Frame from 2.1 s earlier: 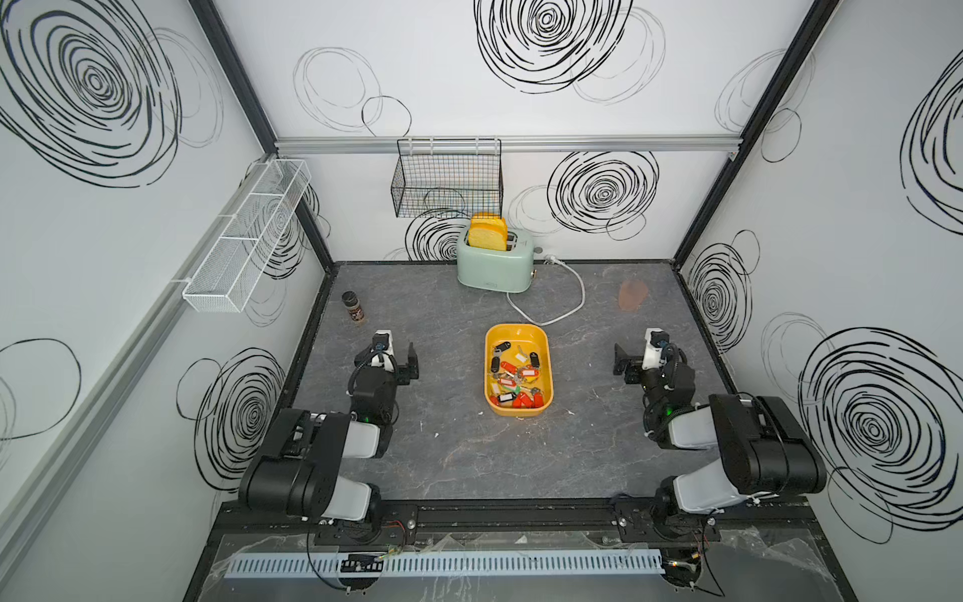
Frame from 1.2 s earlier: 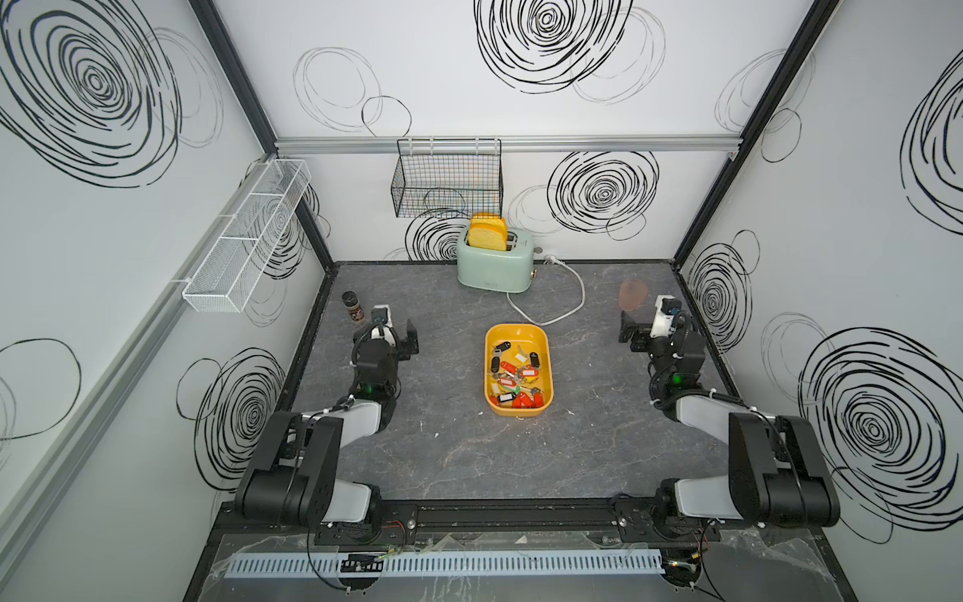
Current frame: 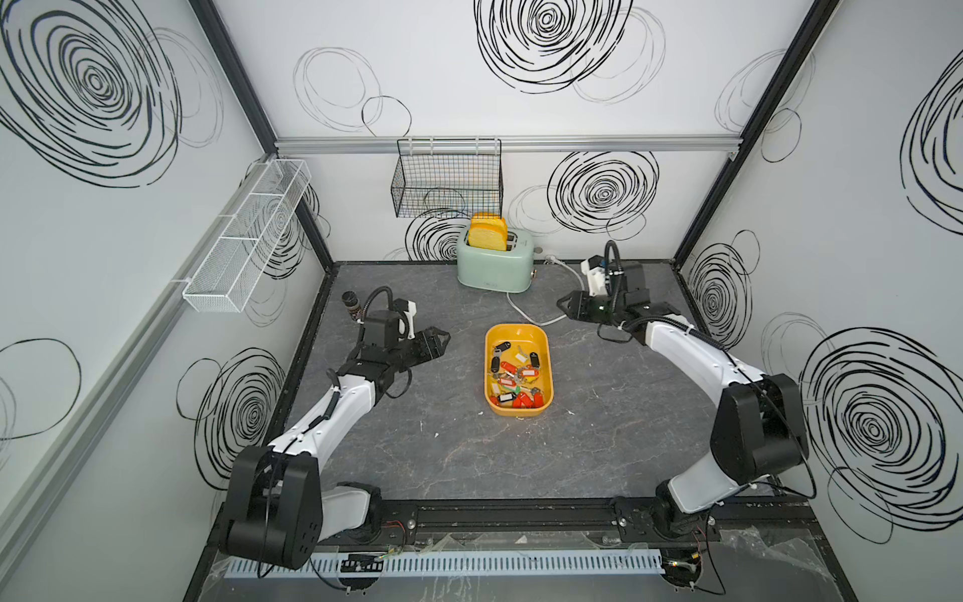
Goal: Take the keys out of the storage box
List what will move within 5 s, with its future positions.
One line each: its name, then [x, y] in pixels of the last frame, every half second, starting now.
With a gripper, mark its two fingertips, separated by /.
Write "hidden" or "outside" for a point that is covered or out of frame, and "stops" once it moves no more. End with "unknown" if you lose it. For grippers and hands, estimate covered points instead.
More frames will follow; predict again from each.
key with yellow tag: [522, 358] [522, 358] [522, 358] [522, 358] hidden [526, 360] [546, 351] [578, 347] [570, 354] stops
left gripper: [445, 349]/[448, 333] [454, 360]/[459, 346] [457, 364]/[462, 351] [457, 364]/[462, 351] [457, 364]/[462, 351] [457, 364]/[462, 351] [463, 365]/[468, 352] [473, 367]/[477, 355] stops
right gripper: [563, 313]/[558, 299] [535, 340]/[531, 332] [525, 352]/[521, 345] [527, 358]/[521, 352] [526, 361]/[521, 357] [526, 356]/[523, 355] [547, 346]/[544, 344] [581, 341]/[579, 338] [576, 348]/[575, 345] [583, 357]/[581, 353] [580, 356]/[578, 348]

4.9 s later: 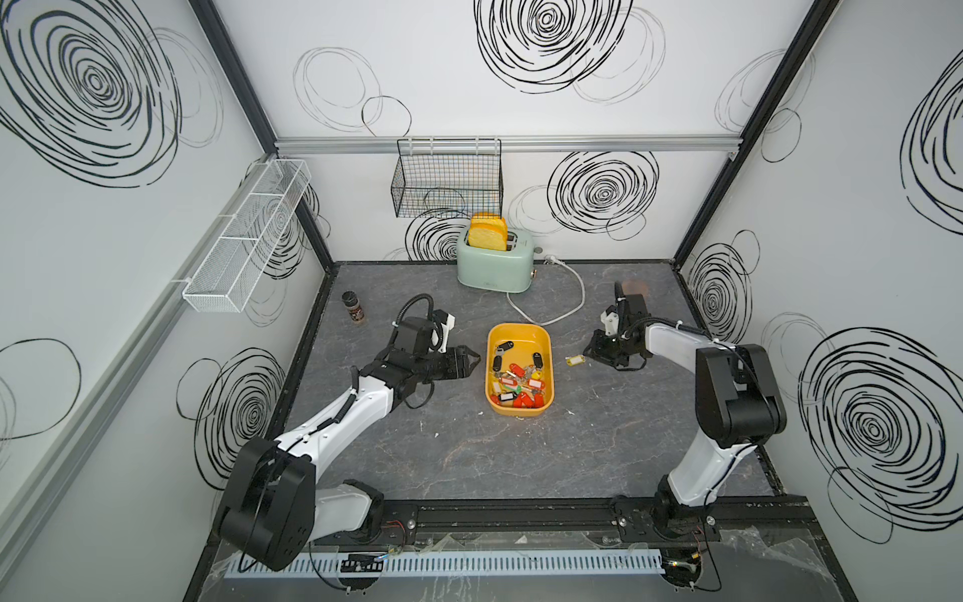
key with red and white tag: [534, 384] [534, 384] [534, 384] [534, 384] [534, 384] [536, 385] [537, 387] [531, 388] [534, 361] [575, 336] [589, 343]
left gripper: [476, 367]/[480, 355] [471, 372]/[476, 361] [469, 376]/[474, 366] [468, 381]/[474, 371] [468, 386]/[474, 375] [467, 388]/[473, 377] [467, 389]/[473, 379] [466, 390]/[472, 379] [468, 388]/[472, 378] [474, 384]/[479, 373] [476, 382]/[480, 372]
right gripper: [585, 358]/[584, 351] [556, 345]/[554, 338] [540, 351]/[536, 343] [532, 368]/[527, 361] [525, 383]/[519, 375] [525, 385]/[518, 378] [525, 388]/[518, 380] [524, 385]/[521, 382] [534, 358]/[531, 355] [576, 331]/[575, 328] [591, 339]/[590, 336]

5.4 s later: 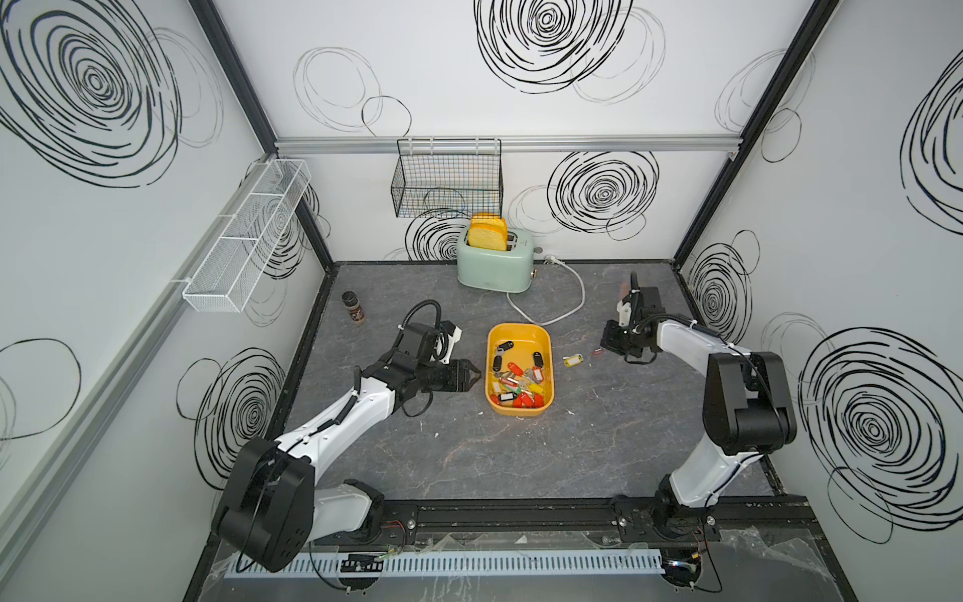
right gripper: [603, 346]/[602, 343] [587, 344]/[585, 340] [571, 342]/[569, 336] [555, 340]/[552, 333] [533, 363]/[528, 357] [531, 376]/[524, 370] [525, 382]/[518, 376] [524, 381]/[516, 375] [522, 381]/[519, 377] [523, 375]/[520, 372] [539, 355]/[537, 352]

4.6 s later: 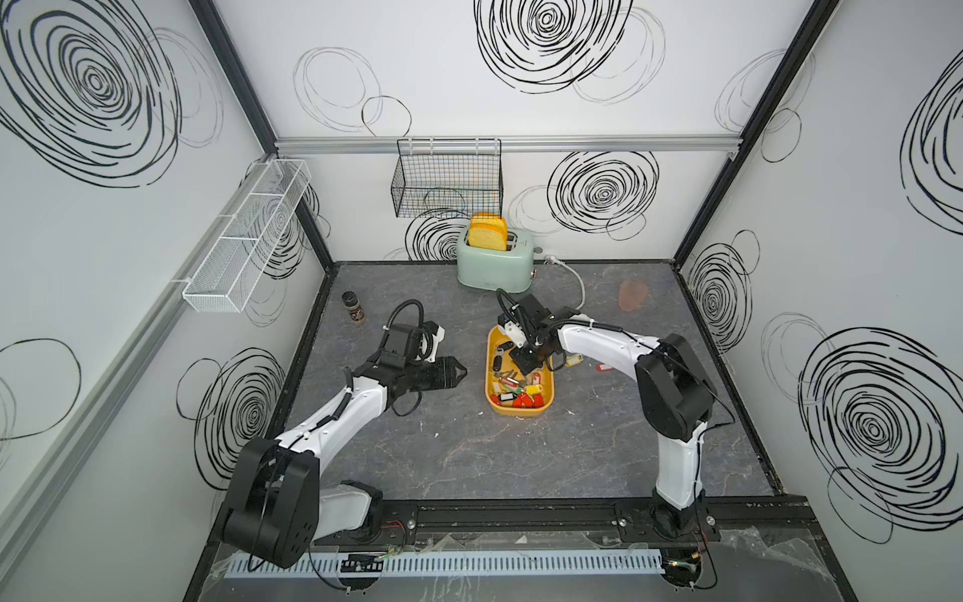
key with red tag: hidden hidden [568, 352] [570, 379] [573, 382] stops
right gripper: [524, 373]/[521, 370] [546, 350]/[543, 347] [569, 350]/[567, 347] [575, 374]/[573, 371] [578, 381]/[576, 376] [582, 387]/[579, 381] [573, 377]/[569, 370] [561, 363]/[556, 355] [536, 367]/[531, 360] [511, 375]/[506, 368] [503, 378]/[497, 373]

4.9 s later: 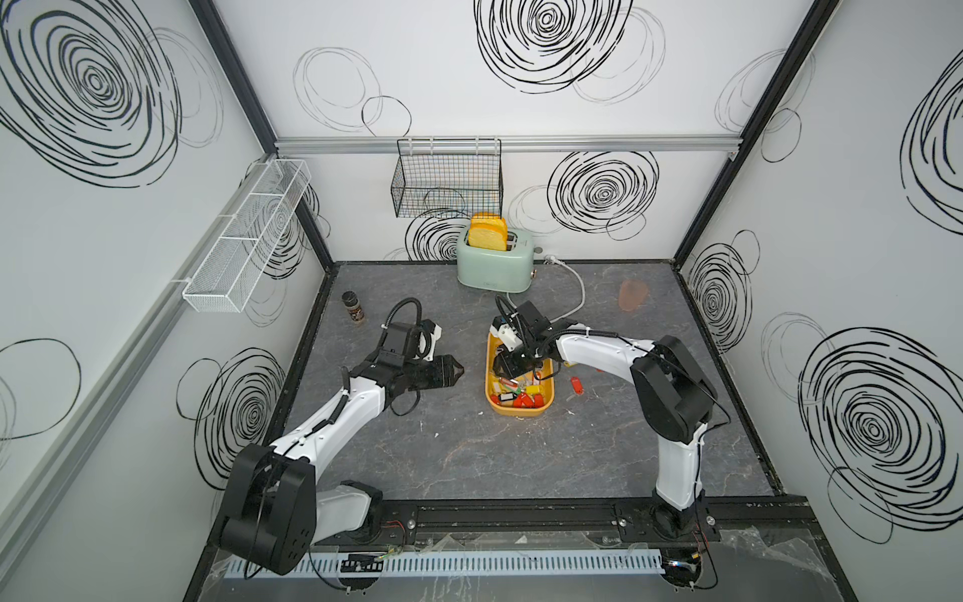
key with green tag: [513, 385] [513, 385] [514, 387] [516, 388] [516, 388] [516, 388] [517, 389] [519, 390] [524, 388] [545, 376] [567, 365]
right gripper: [503, 378]/[497, 372] [503, 381]/[500, 378] [504, 372]/[501, 369] [505, 363]/[502, 360] [507, 366]/[504, 361] [510, 376]/[506, 369] [509, 386]/[503, 378] [508, 387]/[503, 381] [513, 384]/[510, 381] [540, 370]/[538, 367] [568, 356]/[566, 353]

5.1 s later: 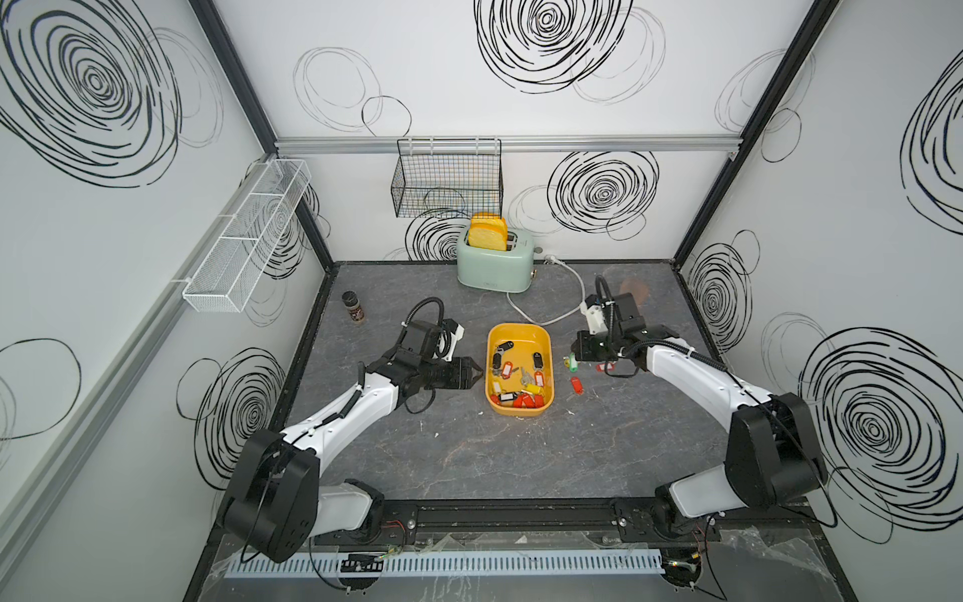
key with green tag: [572, 363] [615, 383] [614, 391] stops
left gripper: [480, 379]/[484, 369] [481, 378]/[486, 369] [483, 377]/[487, 368] [492, 371]/[497, 362] [510, 371]/[515, 359] [509, 381]/[519, 369] [513, 387]/[524, 376] stops
right gripper: [573, 354]/[572, 351] [609, 374]/[608, 371] [608, 381]/[606, 377] [599, 375]/[596, 367] [572, 369]/[568, 362] stops

